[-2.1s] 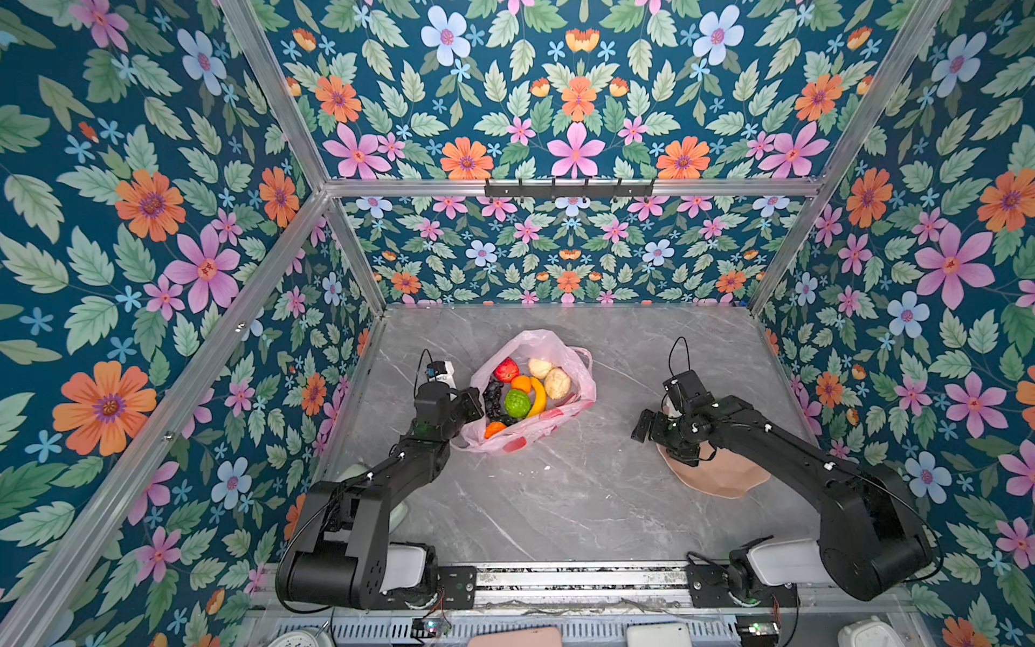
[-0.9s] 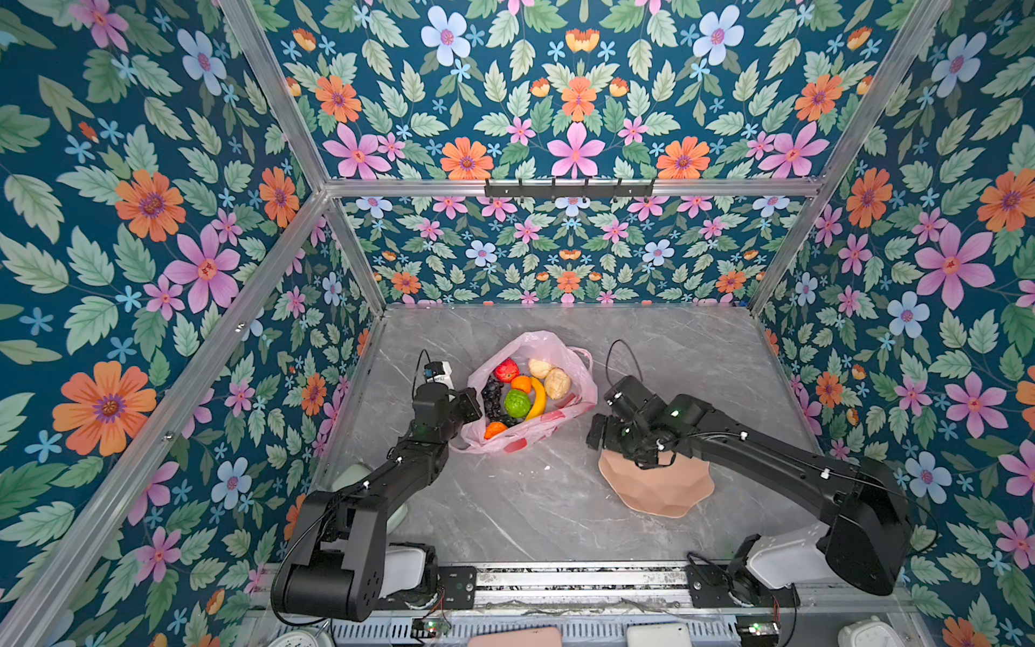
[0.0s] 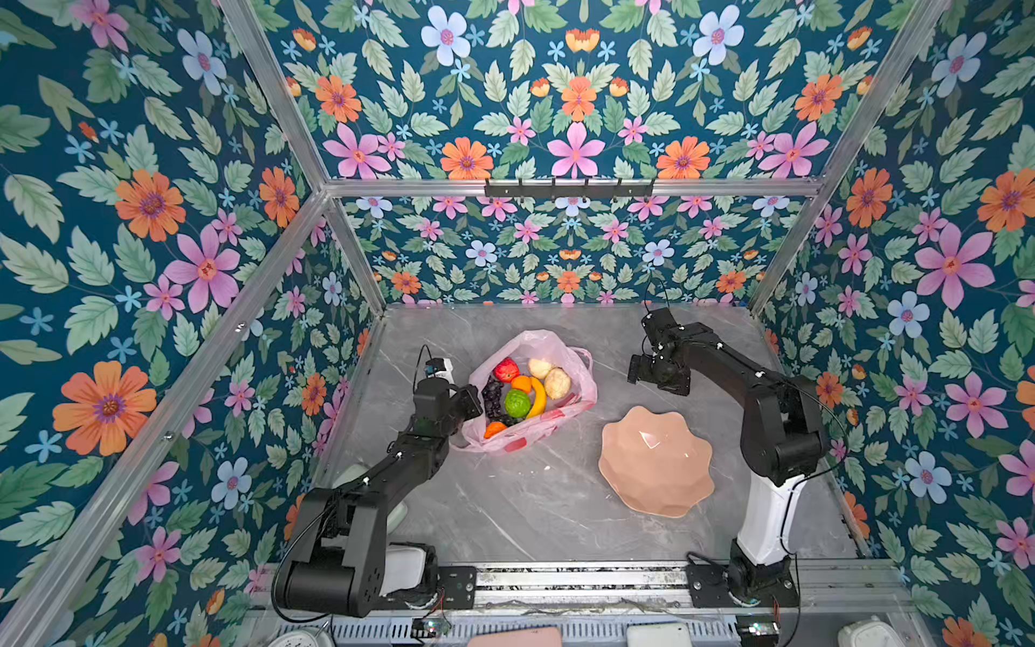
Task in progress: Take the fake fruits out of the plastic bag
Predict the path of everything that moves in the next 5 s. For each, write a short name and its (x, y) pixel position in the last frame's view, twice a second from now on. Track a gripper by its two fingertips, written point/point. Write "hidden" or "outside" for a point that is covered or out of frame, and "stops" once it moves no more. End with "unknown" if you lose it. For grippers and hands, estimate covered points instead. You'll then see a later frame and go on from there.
pink scalloped bowl: (655, 463) (655, 467) (653, 482) stops
robot's left gripper: (475, 388)/(475, 388) (475, 391)/(476, 390) (475, 390)/(476, 390) (475, 390)/(476, 390) (481, 392)/(482, 392) (473, 402)/(473, 401) (457, 410)/(458, 409) (482, 405)/(483, 405) stops
robot's right gripper: (634, 381)/(671, 390) (629, 408)/(667, 415) (629, 429)/(668, 433) (627, 406)/(667, 410) (550, 394)/(583, 387) (546, 431)/(573, 422) (543, 435)/(569, 426) (552, 403)/(579, 396) (548, 393)/(571, 390) (545, 388)/(573, 386) (545, 384)/(572, 381)

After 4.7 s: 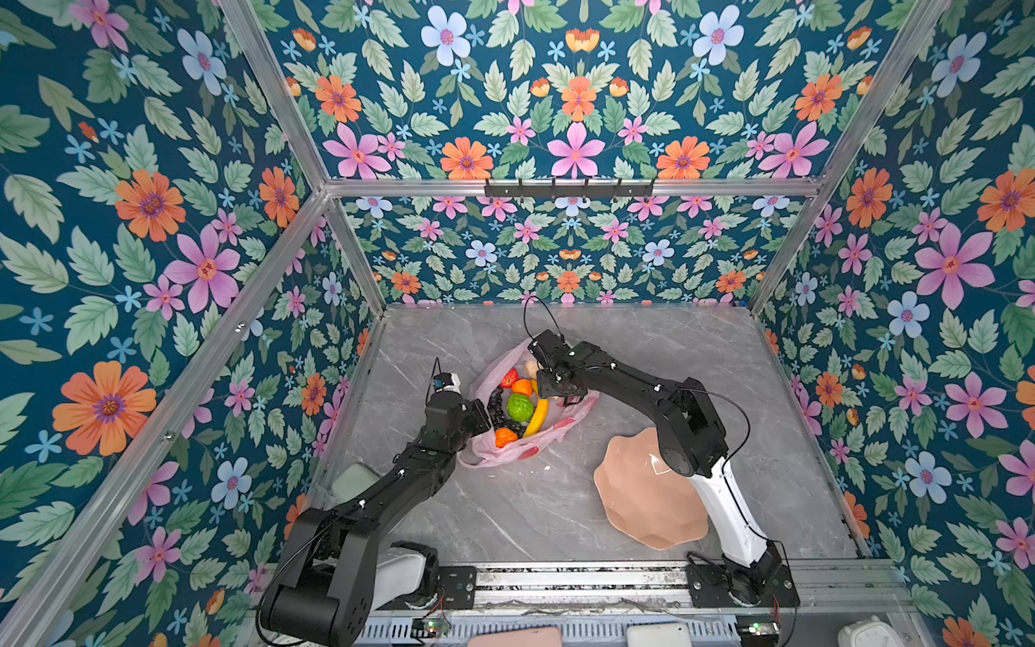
beige oval fake fruit: hidden hidden hidden hidden hidden hidden hidden hidden (618, 433) (629, 452) (646, 484)
robot's right gripper: (546, 388)/(573, 386) (549, 385)/(576, 382) (557, 389)/(582, 387) (557, 395)/(586, 392) (562, 395)/(582, 393) (560, 396)/(581, 392) (556, 390)/(580, 386) (558, 388)/(578, 383) (582, 417)/(604, 410) (623, 472)/(646, 466) (637, 500)/(661, 494)

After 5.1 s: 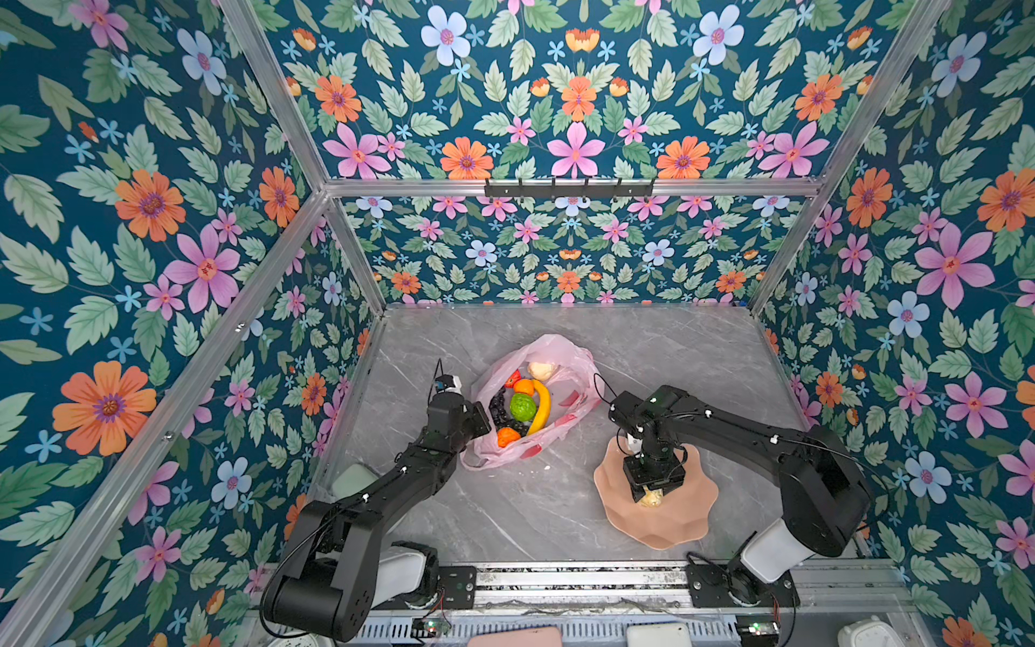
green bumpy fake fruit: (522, 406) (522, 406) (522, 406) (522, 406) (522, 406) (522, 406) (523, 406) (524, 407) (525, 408) (527, 402) (541, 397)
robot's right gripper: (637, 502)/(661, 497) (639, 512)/(666, 505) (639, 506)/(669, 499) (635, 488)/(667, 480) (584, 417)/(613, 413) (532, 394)/(556, 392) (517, 397)/(542, 395) (510, 404)/(537, 401) (508, 408)/(537, 405) (513, 407)/(536, 403) (514, 396)/(538, 393)

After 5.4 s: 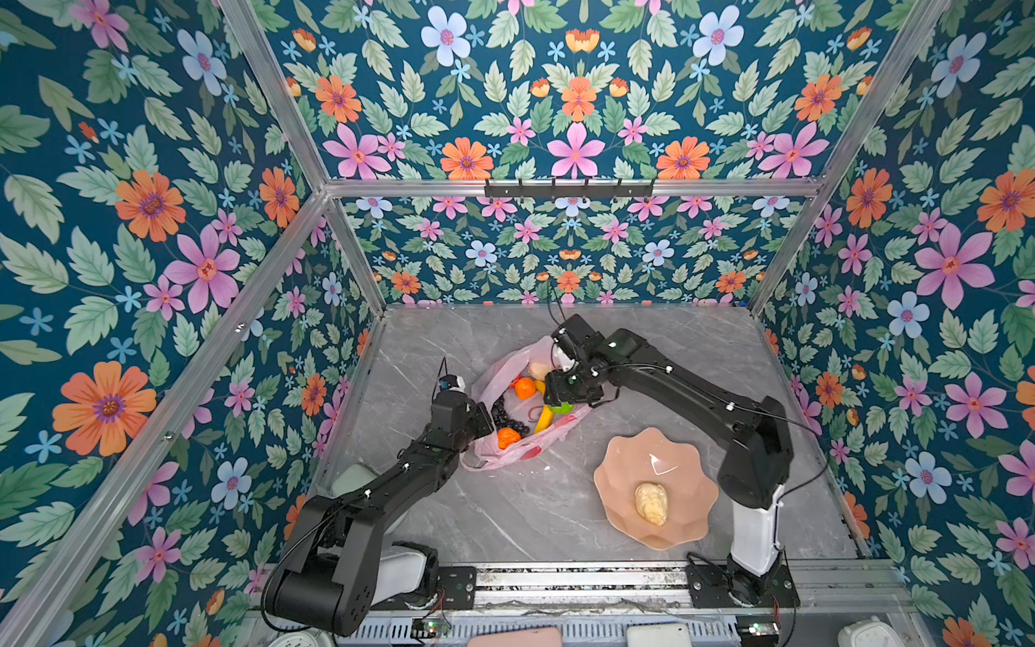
green bumpy fake fruit: (563, 400) (621, 429) (651, 468) stops
robot's right gripper: (546, 400)/(570, 397) (606, 427)/(631, 427) (636, 467)/(663, 469) (637, 473)/(664, 477) (636, 473)/(663, 477) (633, 476)/(663, 481) (630, 474)/(665, 479) (628, 449)/(664, 454) (576, 386)/(606, 394) (544, 370)/(565, 381) (540, 368)/(558, 380)

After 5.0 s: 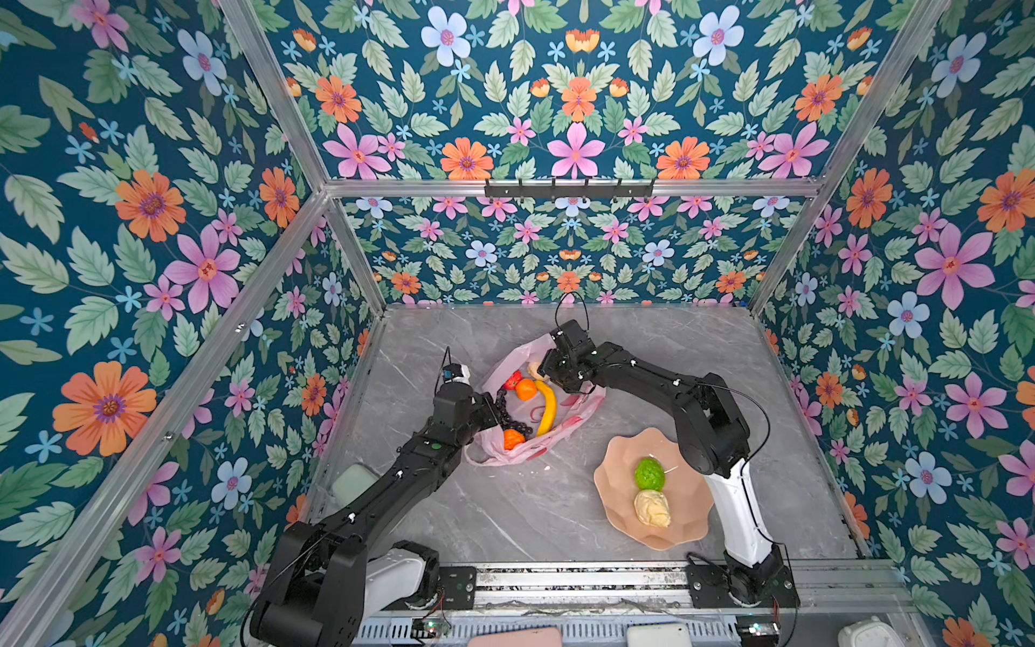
cream fake pear: (540, 370) (540, 370) (540, 370) (540, 370) (540, 372) (540, 372) (541, 373) (544, 384) (548, 394) (560, 395) (599, 419)
robot's right gripper: (540, 368)/(558, 380) (534, 361)/(554, 374) (531, 357)/(551, 370) (530, 360)/(553, 374) (532, 362)/(553, 373) (528, 362)/(549, 373) (531, 366)/(549, 374) (527, 381)/(547, 387) (531, 398)/(551, 400) (549, 408)/(569, 406) (591, 436)/(612, 429)

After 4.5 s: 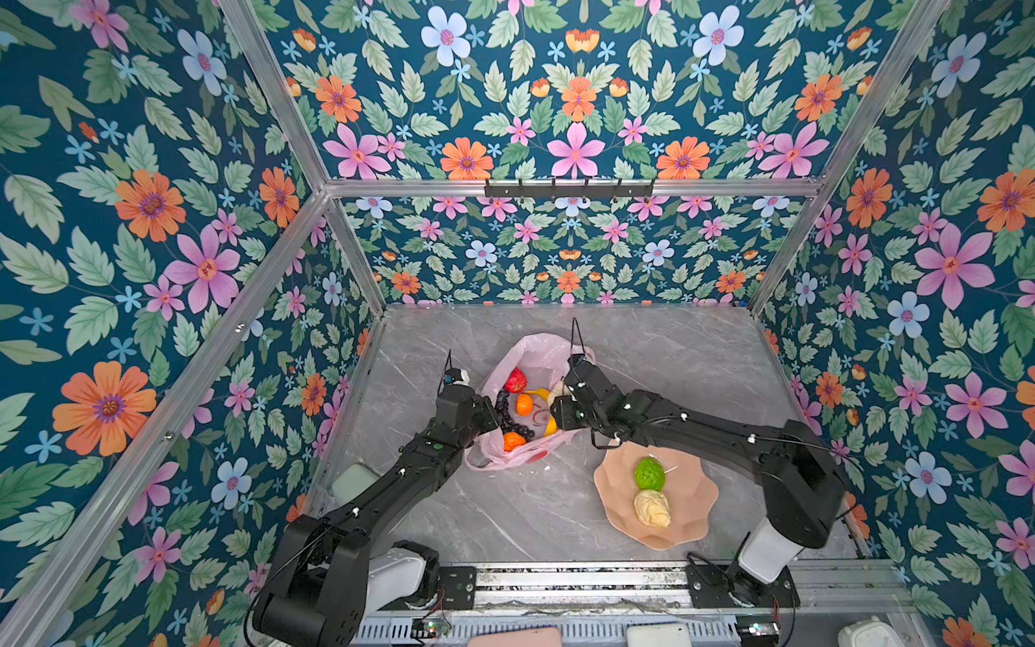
cream fake pear: (561, 395) (602, 421) (611, 446) (616, 462) (619, 469) (621, 476) stops
robot's right gripper: (552, 409)/(573, 406) (594, 438)/(614, 431) (605, 464)/(620, 447) (611, 486)/(621, 463) (616, 491)/(625, 468) (617, 491)/(628, 464) (617, 489)/(629, 461) (603, 460)/(620, 432) (535, 397)/(559, 379) (519, 381)/(543, 376) (509, 381)/(534, 377)

